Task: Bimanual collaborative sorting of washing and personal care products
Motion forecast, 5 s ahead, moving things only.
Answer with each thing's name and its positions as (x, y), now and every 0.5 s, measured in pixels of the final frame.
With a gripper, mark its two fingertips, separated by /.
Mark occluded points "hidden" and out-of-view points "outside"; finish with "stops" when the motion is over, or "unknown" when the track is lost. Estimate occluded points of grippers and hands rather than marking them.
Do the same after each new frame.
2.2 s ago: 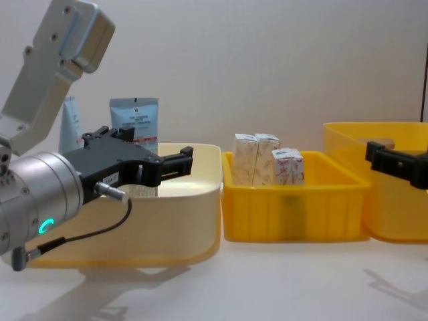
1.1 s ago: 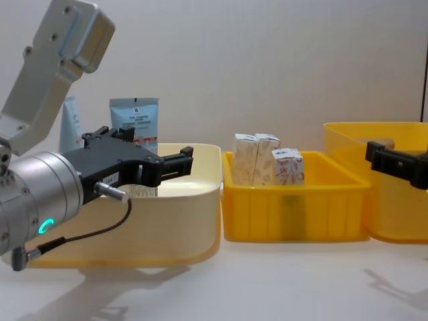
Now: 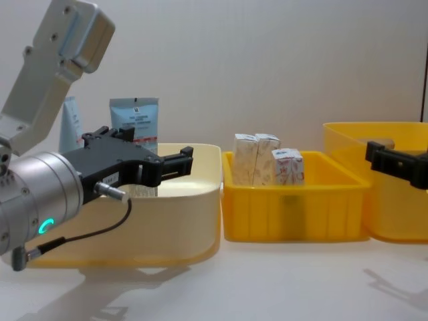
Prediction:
red-patterned tissue pack: (289, 187) (289, 187) (289, 187) (289, 187) (289, 187) (289, 187) (289, 187) (289, 187) (289, 187) (289, 187) (295, 170)
right gripper: (370, 152)/(427, 150) (370, 152)/(427, 150) (334, 134)/(396, 128) (303, 120)/(362, 116) (286, 123)/(345, 122) (272, 136)/(330, 138) (261, 149)/(318, 150) (254, 162)/(310, 160) (259, 165)/(302, 161) (265, 164)/(295, 161) (274, 145)/(297, 142)

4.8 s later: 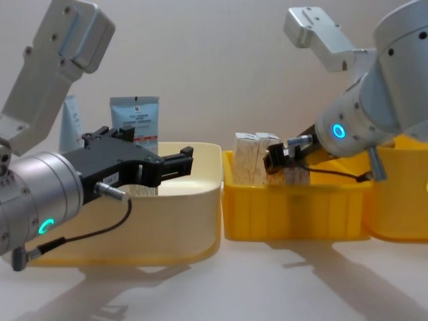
red-patterned tissue pack: (290, 187) (303, 143) (357, 71) (411, 58) (405, 98) (383, 146) hidden hidden hidden hidden hidden
left gripper: (188, 160)/(128, 138) (188, 160)/(128, 138) (188, 160)/(128, 138) (188, 160)/(128, 138) (188, 160)/(128, 138) (188, 160)/(128, 138) (188, 157)/(128, 135) (195, 106)/(134, 84) (195, 70)/(132, 49) (176, 77)/(115, 57) (164, 88)/(106, 68)
right gripper: (268, 164)/(292, 160) (283, 117)/(306, 113) (336, 43)/(359, 39) (394, 32)/(417, 28) (387, 62)/(419, 60) (364, 100)/(408, 98) (350, 112)/(406, 110) stops

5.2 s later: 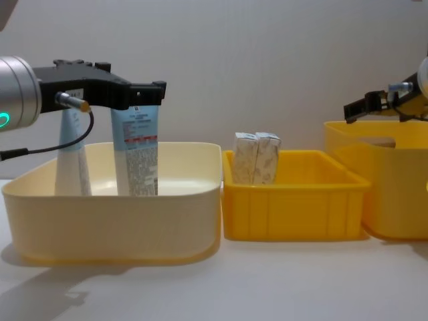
left gripper: (160, 93)/(104, 74) (152, 107)/(97, 88) (152, 120)/(99, 102) (157, 132)/(106, 114) (163, 141)/(113, 123) (170, 139)/(120, 122) (165, 136)/(128, 123) (159, 133)/(140, 126) stops

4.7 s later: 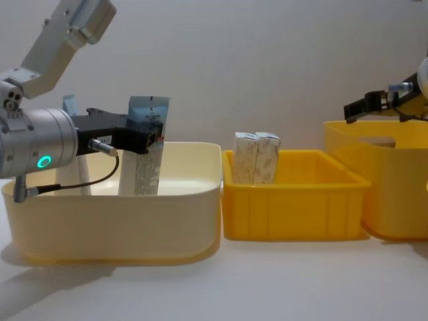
blue and white cleanser tube: (142, 162) (142, 162) (144, 145) (146, 128) (150, 86) (153, 41) (156, 24) (159, 18) (163, 15) (170, 14) (172, 18)
left gripper: (158, 132)/(142, 126) (158, 132)/(142, 126) (161, 114)/(144, 108) (164, 97)/(147, 90) (167, 49)/(150, 42) (169, 9)/(151, 6) (170, 0)/(152, 0) (172, 0)/(154, 0) (176, 0)/(159, 0) (182, 0)/(165, 0) (185, 0)/(167, 0)
right gripper: (348, 114)/(404, 113) (348, 114)/(404, 113) (348, 114)/(404, 113) (348, 114)/(404, 113) (347, 113)/(403, 112) (336, 102)/(388, 99) (312, 92)/(357, 86) (285, 85)/(322, 79) (249, 86)/(282, 79) (202, 79)/(237, 71) (177, 55)/(211, 50)

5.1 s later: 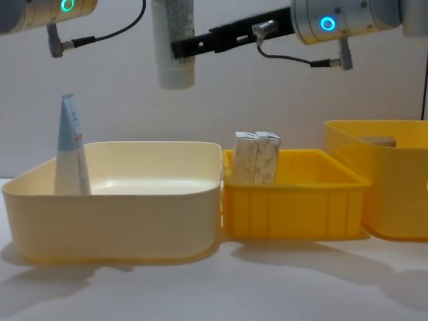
blue and white cleanser tube: (173, 19) (173, 22) (169, 25) (165, 27) (163, 26) (164, 25) (172, 24) (207, 24) (256, 23) (323, 25) (396, 29)
left gripper: (185, 0)/(168, 0) (187, 0)/(169, 0) (186, 0)/(169, 0) (184, 0)/(167, 0) (184, 0)/(165, 0) (188, 0)/(158, 0) (195, 0)/(144, 0) stops
right gripper: (174, 50)/(207, 45) (152, 43)/(187, 38) (139, 37)/(175, 32) (133, 32)/(167, 28) (133, 30)/(163, 27) (135, 29)/(157, 27) (145, 29)/(159, 27) (182, 33)/(196, 31) (233, 35)/(247, 33) (302, 38)/(317, 36) (375, 42)/(392, 40)

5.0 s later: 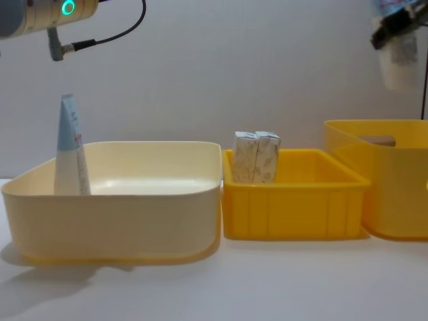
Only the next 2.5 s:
blue and white cleanser tube: (396, 29) (405, 43) (405, 68) (400, 94) hidden hidden
right gripper: (375, 42)/(392, 40) (385, 57)/(402, 54) (383, 65)/(409, 60) (376, 68)/(413, 61) stops

